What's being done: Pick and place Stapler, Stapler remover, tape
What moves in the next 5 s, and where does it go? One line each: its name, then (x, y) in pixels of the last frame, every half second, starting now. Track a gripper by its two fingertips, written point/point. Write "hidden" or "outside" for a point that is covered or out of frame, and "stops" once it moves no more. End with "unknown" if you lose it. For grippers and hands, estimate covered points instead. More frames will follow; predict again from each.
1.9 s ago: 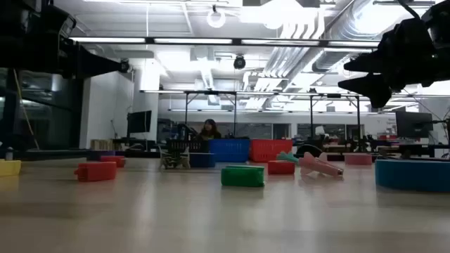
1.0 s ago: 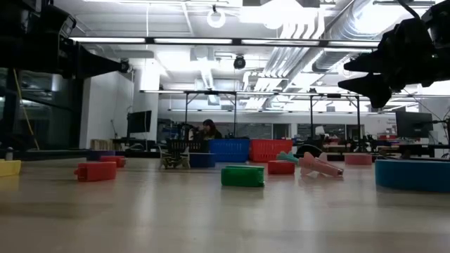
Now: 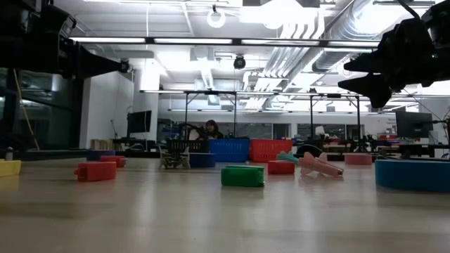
teal staple remover: (287, 158) (287, 158) (287, 158) (287, 158) (287, 158) (287, 158) (287, 158) (287, 158) (287, 158) (287, 158) (283, 146)
robot's right gripper: (343, 69)/(338, 84) (343, 69)/(338, 84) (343, 69)/(338, 84) (343, 69)/(338, 85) (342, 71)/(339, 86) (326, 83)/(336, 93) (302, 105)/(311, 112) (302, 143)/(309, 144) (304, 166)/(311, 163) (291, 172)/(299, 169) (296, 173)/(299, 172)

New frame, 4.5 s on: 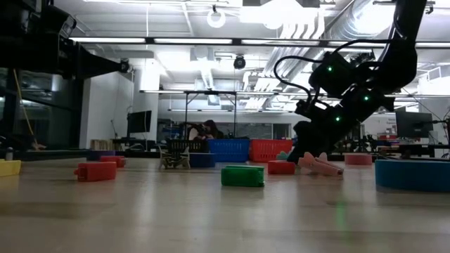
teal staple remover: (287, 158) (283, 146) (280, 134) (277, 128) (272, 135) (271, 146) hidden hidden hidden hidden hidden
robot's right gripper: (291, 172)/(299, 169) (296, 173)/(299, 172) (285, 151)/(288, 151) (275, 120)/(279, 120) (265, 137)/(270, 138) (262, 146)/(272, 149) (264, 133)/(276, 137) (306, 117)/(312, 120) (359, 115)/(352, 118) (406, 116)/(389, 120) (419, 130)/(392, 135)

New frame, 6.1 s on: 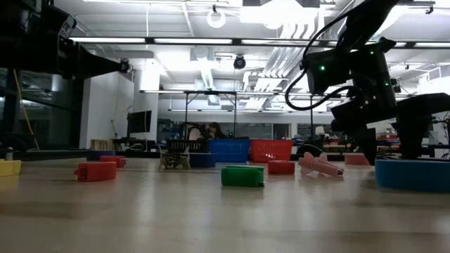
black staple remover: (387, 163) (387, 163) (369, 150) (303, 123) (278, 127) (275, 133) (275, 136) hidden hidden hidden hidden
robot's right gripper: (414, 164)/(377, 164) (407, 166)/(382, 166) (375, 156)/(367, 155) (293, 120)/(292, 120) (271, 123)/(274, 123) (270, 136)/(275, 137) (270, 137)/(278, 138) (266, 134)/(281, 138) (267, 120)/(282, 125) (290, 124)/(308, 127) (321, 122)/(338, 123)

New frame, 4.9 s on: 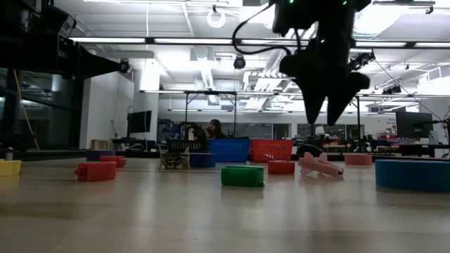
pink staple remover: (320, 165) (320, 165) (320, 165) (320, 165) (317, 162) (301, 149) (285, 136) (270, 120) (263, 111) (264, 126) (266, 135)
robot's right gripper: (314, 123)/(331, 125) (343, 133)/(360, 135) (345, 172)/(358, 173) (339, 184)/(346, 179) (315, 183)/(329, 178) (312, 179)/(317, 178) (293, 153)/(298, 155) (263, 124)/(267, 125) (260, 114)/(263, 114) (260, 131)/(261, 131) (265, 142)/(265, 142)

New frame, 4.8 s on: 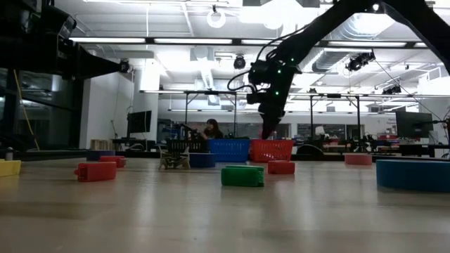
pink tape roll: (358, 160) (358, 160) (358, 160) (358, 160) (358, 160) (358, 160) (357, 160) (356, 160) (348, 154) (299, 125) (253, 114)
robot's right gripper: (263, 139)/(264, 138) (265, 143)/(265, 142) (268, 143)/(269, 141) (273, 138)/(277, 135) (302, 138)/(312, 135) (333, 148)/(345, 145) (343, 158)/(356, 155) (345, 161)/(354, 159) (346, 159)/(347, 159) (291, 118)/(293, 119) (241, 102)/(241, 104)

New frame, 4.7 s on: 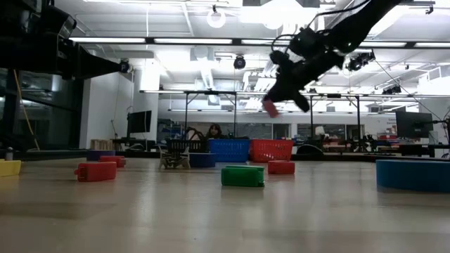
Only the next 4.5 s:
pink tape roll: (270, 108) (242, 119) (236, 127) (237, 131) (238, 132) (239, 134) (239, 135) (239, 136) (238, 134) hidden
robot's right gripper: (263, 101)/(264, 102) (233, 105)/(234, 107) (228, 112)/(229, 115) (232, 121)/(234, 125) (232, 121)/(234, 126) (232, 122)/(236, 129) (233, 123)/(237, 131) (232, 121)/(238, 133) (228, 113)/(234, 126) (234, 119)/(240, 127)

